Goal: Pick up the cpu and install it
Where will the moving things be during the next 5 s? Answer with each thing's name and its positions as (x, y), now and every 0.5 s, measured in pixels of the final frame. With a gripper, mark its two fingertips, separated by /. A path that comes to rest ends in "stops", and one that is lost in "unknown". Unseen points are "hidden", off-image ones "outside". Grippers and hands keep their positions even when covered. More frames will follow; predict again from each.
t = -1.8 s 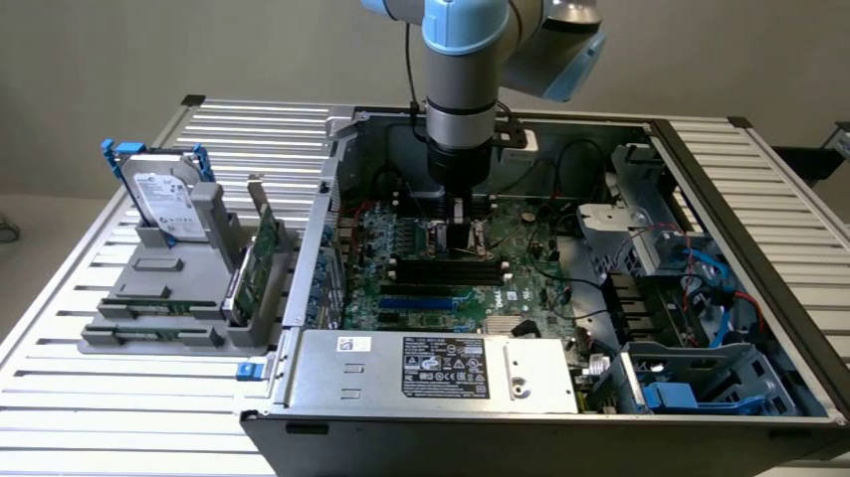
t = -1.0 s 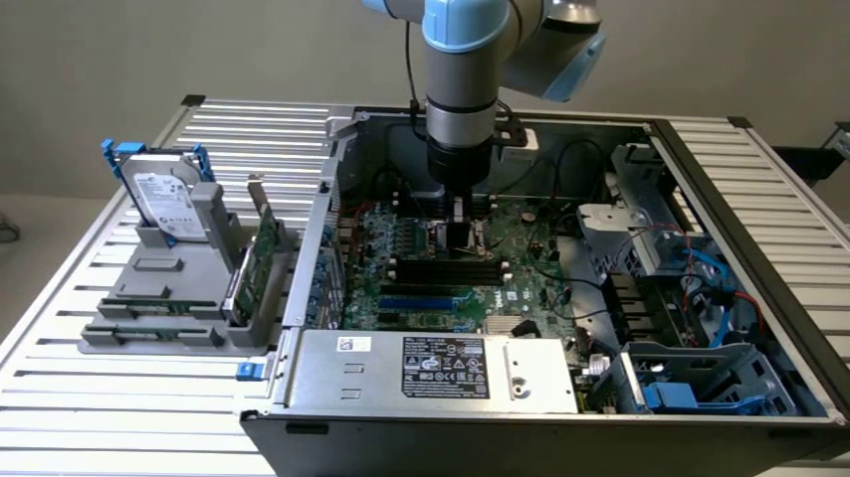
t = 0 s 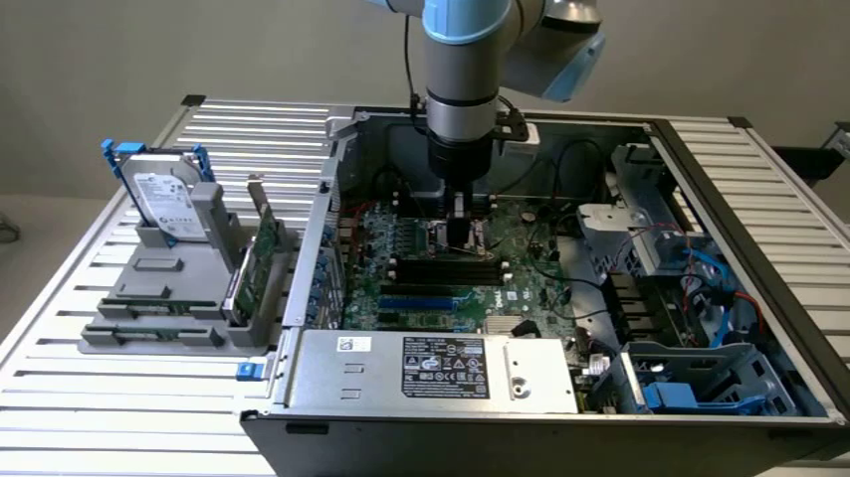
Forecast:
gripper: (456, 249)/(456, 222) (457, 244)/(456, 217) (458, 242)/(457, 211) (458, 243)/(457, 204) (458, 241)/(458, 209) (460, 235)/(459, 213) (463, 225)/(463, 214) (468, 213)/(468, 213) (478, 211)/(478, 211) (491, 210)/(491, 210) (506, 210)/(506, 210)

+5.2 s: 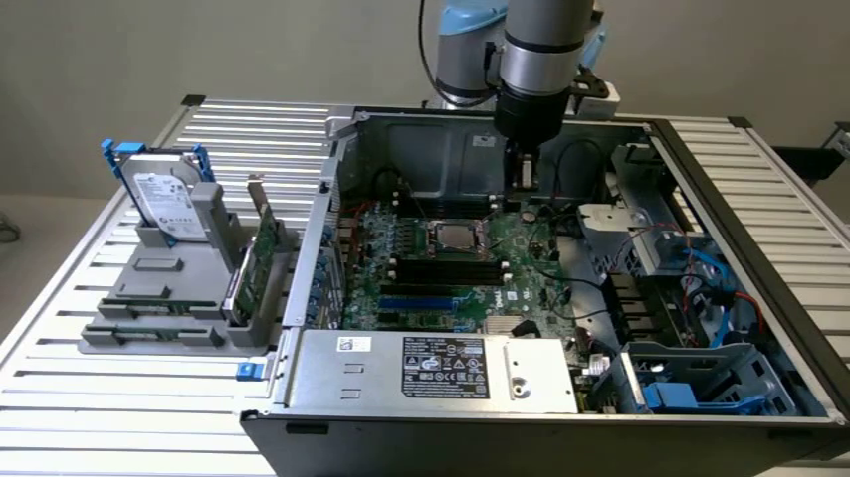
gripper: (511, 208)/(511, 208) (524, 199)/(524, 199) (540, 200)/(540, 199) (544, 204)/(544, 204) (543, 210)/(543, 209) (542, 215)/(542, 214) (540, 219)/(540, 219) (537, 222)/(537, 222) (525, 222)/(525, 222) (514, 221)/(514, 220) (502, 219)/(502, 218)

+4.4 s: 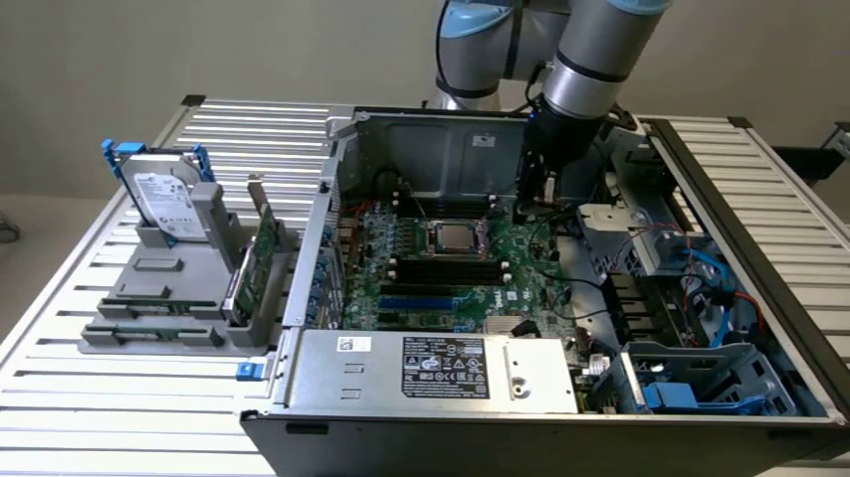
thin metal socket lever: (499, 208) (494, 207) (489, 206) (484, 205) (479, 204) (472, 206) (464, 209) (458, 211) (454, 215) stops
gripper: (516, 221)/(516, 221) (505, 219)/(505, 219) (493, 217)/(493, 216) (483, 215)/(483, 214) (475, 215)/(475, 215) (463, 217)/(463, 217) (451, 220)/(451, 220) (439, 222)/(439, 221) (428, 223)/(428, 223) stops

